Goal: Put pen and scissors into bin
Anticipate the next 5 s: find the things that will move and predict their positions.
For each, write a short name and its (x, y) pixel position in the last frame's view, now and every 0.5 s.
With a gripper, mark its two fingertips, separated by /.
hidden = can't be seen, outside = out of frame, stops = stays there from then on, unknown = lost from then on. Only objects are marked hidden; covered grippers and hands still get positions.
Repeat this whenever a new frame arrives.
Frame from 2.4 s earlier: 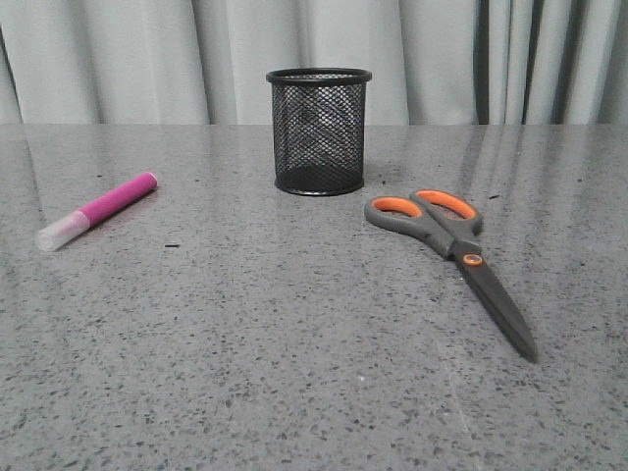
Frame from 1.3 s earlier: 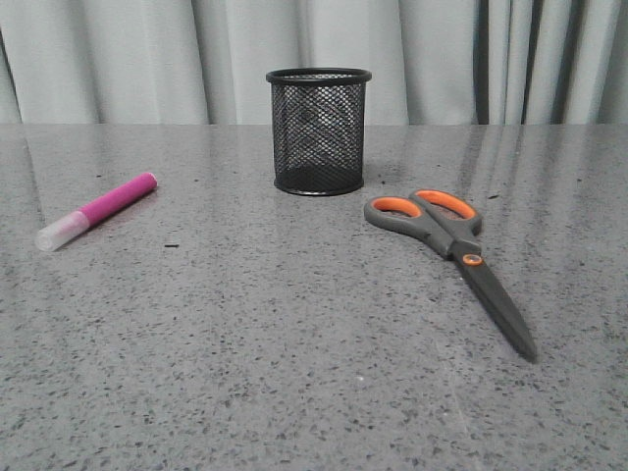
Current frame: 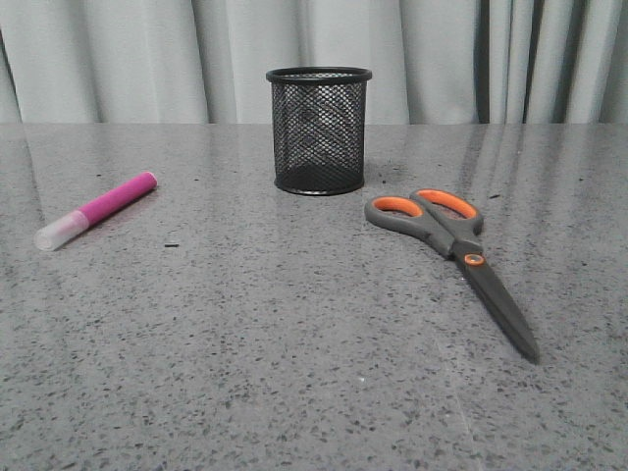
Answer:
pink pen with clear cap: (98, 210) (98, 210) (98, 210) (100, 211) (101, 212) (100, 213) hidden (296, 9) (326, 47) (306, 112) (321, 114)
robot's left gripper: outside outside (74, 132)/(103, 128) (141, 214)/(168, 213) (144, 240)/(171, 240) (154, 243)/(163, 244) outside outside (367, 45)/(377, 42) outside outside

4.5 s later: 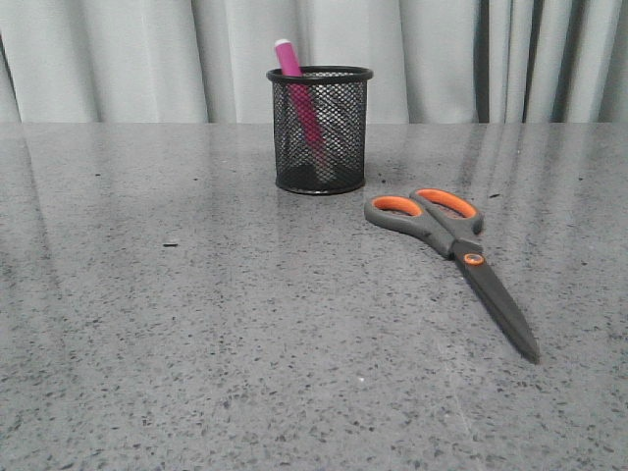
pink pen with clear cap: (306, 112) (321, 114) (323, 113) (323, 113) (323, 113) (323, 113) (323, 113) (323, 113) (323, 113) (327, 113) (333, 114)
grey and orange scissors: (457, 249) (457, 249) (457, 249) (457, 249) (457, 249) (482, 248) (520, 245) hidden hidden (315, 41) (314, 67)
robot's right gripper: outside outside (391, 121)/(443, 121) (399, 275)/(463, 268) (418, 293)/(481, 282) (439, 306)/(469, 300) (508, 129)/(542, 123) outside outside (294, 43)/(313, 42) (299, 90)/(317, 88)

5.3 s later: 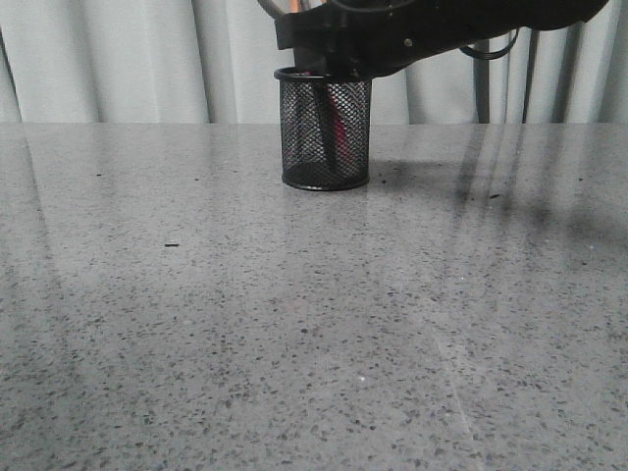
robot's right gripper: (296, 90)/(316, 88) (285, 41)/(321, 39) outside stops

